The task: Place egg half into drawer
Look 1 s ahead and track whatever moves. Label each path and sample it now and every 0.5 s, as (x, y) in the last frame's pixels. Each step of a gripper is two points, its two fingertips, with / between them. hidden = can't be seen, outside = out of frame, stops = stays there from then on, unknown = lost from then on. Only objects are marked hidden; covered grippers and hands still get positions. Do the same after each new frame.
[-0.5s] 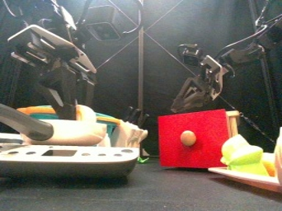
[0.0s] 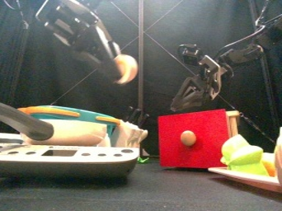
toy egg half: (126, 69) (180, 66) (190, 97)
left gripper: (119, 77)/(127, 74) (181, 72)/(178, 70) (190, 103)/(187, 101)
right gripper: (174, 111)/(171, 109) (178, 109)/(174, 107) (183, 107)/(179, 105)

